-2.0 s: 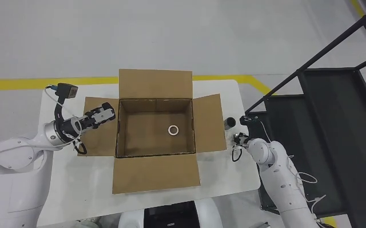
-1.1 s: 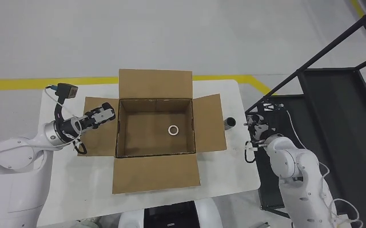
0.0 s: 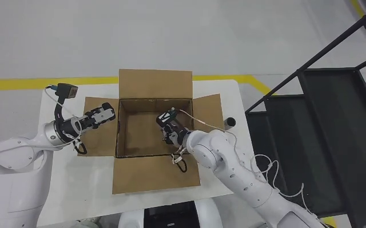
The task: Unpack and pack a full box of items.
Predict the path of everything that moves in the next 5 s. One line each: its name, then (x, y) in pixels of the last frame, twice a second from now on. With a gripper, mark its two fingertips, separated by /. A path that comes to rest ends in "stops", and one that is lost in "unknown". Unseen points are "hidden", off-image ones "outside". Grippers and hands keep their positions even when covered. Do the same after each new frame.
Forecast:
small metal part: (167, 140) hidden (184, 148) (184, 148) (184, 148) (184, 148) (184, 148) (184, 148) (184, 148) (184, 148) hidden
dark hollow cylinder: (229, 123) (229, 123) hidden (229, 123) (229, 123) (229, 123) (230, 122) (231, 119) (222, 110) (188, 109) (168, 130)
robot's right gripper: (164, 132)/(165, 131) (149, 138)/(166, 124) (198, 111)/(228, 101) (238, 117)/(270, 118) (223, 121)/(251, 124) (218, 122)/(244, 125) (219, 120)/(235, 122) (227, 115)/(237, 116) (241, 95)/(254, 95) (182, 112)/(193, 105) (159, 132)/(169, 124)

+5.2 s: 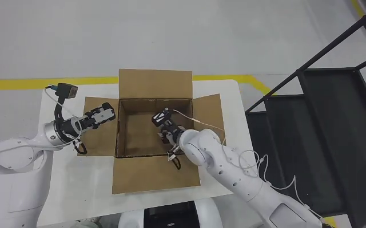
dark hollow cylinder: (165, 135) (162, 134) (161, 132) (160, 130) stops
robot's left gripper: (116, 108)/(111, 113) (116, 108)/(111, 113) (116, 108)/(111, 113) (116, 108)/(111, 113) (116, 108)/(111, 113) (116, 108)/(111, 113) (110, 104)/(105, 107) (72, 110)/(77, 108) (75, 124)/(84, 117) (89, 104)/(92, 104) (127, 108)/(130, 109)
robot's right gripper: (159, 134)/(168, 126) (158, 133)/(167, 126) (156, 128)/(165, 122) (152, 128)/(161, 121) (151, 130)/(164, 121) (142, 128)/(169, 110) (174, 112)/(194, 103) (220, 111)/(237, 114) (211, 119)/(225, 122) (196, 124)/(212, 121) (169, 138)/(185, 131)

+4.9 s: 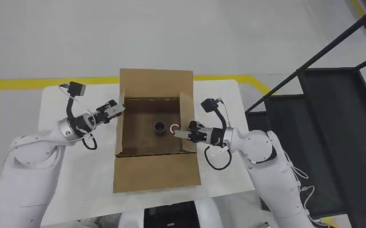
cardboard box: (157, 128) (157, 128) (156, 128) (155, 127) (154, 127) (153, 115) (149, 113) stops
dark hollow cylinder: (160, 128) (160, 128) (159, 128) (159, 128) (158, 129) (156, 125) (153, 121) (153, 121) hidden hidden hidden
robot's left gripper: (122, 105)/(123, 107) (137, 119)/(144, 121) (132, 104)/(135, 107) (111, 99)/(111, 102) (105, 100)/(107, 104) (108, 102)/(110, 106) (109, 102)/(111, 106) (114, 104)/(115, 111) (112, 97)/(111, 99) (99, 78)/(102, 73) (104, 78)/(111, 70)
robot's right gripper: (174, 134)/(190, 128) (164, 140)/(182, 134) (170, 135)/(186, 129) (192, 159)/(208, 153) (178, 181)/(191, 172) (175, 160)/(186, 156) (170, 142)/(180, 138) (166, 130)/(182, 127) (165, 129)/(181, 127) (162, 133)/(176, 128) (161, 133)/(175, 128)

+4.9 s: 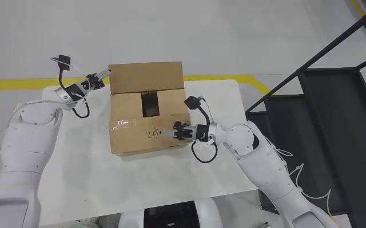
robot's left gripper: (103, 78)/(109, 71) (109, 74)/(116, 64) (113, 65)/(113, 55) (119, 72)/(113, 70) (121, 92)/(111, 88) (126, 106)/(119, 98) (124, 111)/(118, 102) (125, 117)/(119, 107) stops
robot's right gripper: (160, 133)/(174, 129) (163, 133)/(177, 129) (163, 135)/(177, 130) (161, 137)/(176, 131) (160, 138)/(176, 131) (159, 137)/(176, 131) (160, 135)/(177, 130) (177, 128)/(195, 122) (205, 151)/(227, 147) (207, 150)/(231, 151) (207, 147)/(231, 150)

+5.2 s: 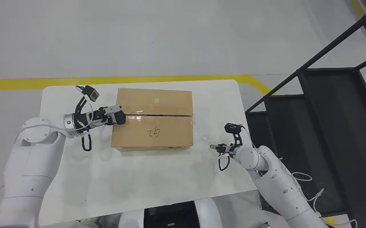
clear tape strip: (206, 141) (206, 141) (206, 141) (206, 141) (206, 141) (208, 141) (213, 141) (217, 137) (213, 122) (187, 109) (157, 98)
robot's right gripper: (209, 146)/(231, 149) (212, 148)/(236, 147) (212, 148)/(229, 148) (217, 146)/(229, 146) (208, 145)/(234, 146) (211, 144)/(227, 145) (219, 141)/(222, 141) (220, 134)/(220, 134) (214, 120)/(214, 120) (188, 105)/(188, 105) (154, 93)/(154, 93)

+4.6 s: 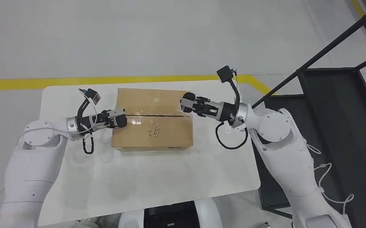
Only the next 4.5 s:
clear tape strip: (180, 107) (152, 96) (139, 88) (136, 93) (135, 98) (130, 94) (135, 91) (141, 89) (148, 85) (160, 82)
robot's left gripper: (126, 120)/(123, 110) (125, 121)/(122, 111) (124, 122)/(122, 112) (124, 122)/(122, 112) (123, 122)/(121, 112) (122, 119)/(119, 109) (122, 108)/(116, 101) (126, 113)/(124, 104) (123, 116)/(124, 106) (126, 119)/(128, 109)
robot's right gripper: (180, 102)/(180, 102) (150, 91)/(150, 90) (137, 83)/(138, 83) (139, 91)/(139, 91) (134, 90)/(134, 90) (129, 88)/(129, 88) (134, 85)/(134, 85) (140, 84)/(140, 84) (144, 76)/(144, 76) (159, 74)/(159, 74)

